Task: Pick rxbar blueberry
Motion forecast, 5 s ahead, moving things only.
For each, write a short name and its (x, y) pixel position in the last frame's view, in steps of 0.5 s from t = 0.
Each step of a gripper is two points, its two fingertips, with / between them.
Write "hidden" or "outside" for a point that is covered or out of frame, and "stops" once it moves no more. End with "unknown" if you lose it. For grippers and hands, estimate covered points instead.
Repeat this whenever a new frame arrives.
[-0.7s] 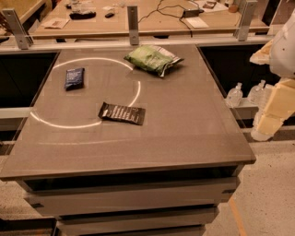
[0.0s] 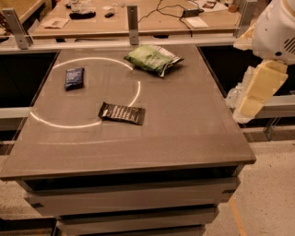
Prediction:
white robot gripper with yellow fingers: (240, 119)/(239, 102) (217, 102)/(219, 83) (192, 89)/(197, 70) (174, 83)/(182, 63) (150, 78)/(160, 58) (108, 71)/(124, 52) (79, 73)/(101, 53) (74, 88)/(98, 65) (69, 92)/(97, 68) (59, 91)/(91, 66) (37, 90)/(76, 63)

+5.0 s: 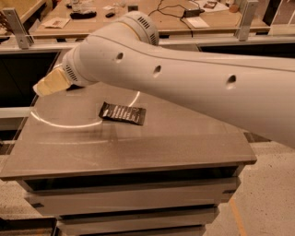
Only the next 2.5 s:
white robot gripper with yellow fingers: (37, 90)/(76, 63) (37, 94)/(79, 66) (38, 98)/(81, 68) (39, 100)/(86, 69) (39, 97)/(91, 66) (42, 105)/(101, 73)

